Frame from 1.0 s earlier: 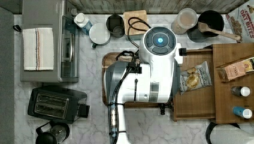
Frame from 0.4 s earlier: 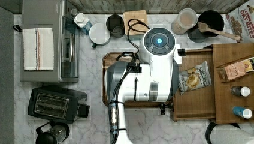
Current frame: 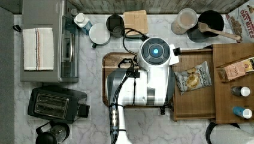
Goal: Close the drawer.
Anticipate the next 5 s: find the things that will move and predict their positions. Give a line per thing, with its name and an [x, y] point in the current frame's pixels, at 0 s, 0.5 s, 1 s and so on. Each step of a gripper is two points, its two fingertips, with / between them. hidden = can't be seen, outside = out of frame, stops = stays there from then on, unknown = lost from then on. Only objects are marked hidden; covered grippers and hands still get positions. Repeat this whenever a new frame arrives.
wooden drawer with black handle: [192, 84] [192, 84] [192, 84] [195, 84] [198, 84] [200, 84] [211, 84] [225, 84] [229, 84] stops
gray bag of potato chips: [193, 78] [193, 78] [193, 78] [196, 78] [198, 78] [200, 78] [202, 78] hidden hidden hidden hidden
gripper: [149, 68]/[146, 66] [146, 76]/[142, 76] [147, 80]/[144, 80] [147, 79]/[144, 79] [152, 81]/[149, 82] [165, 85]/[162, 85] [175, 82]/[172, 83] [197, 76]/[194, 76] [201, 74]/[197, 75] stops

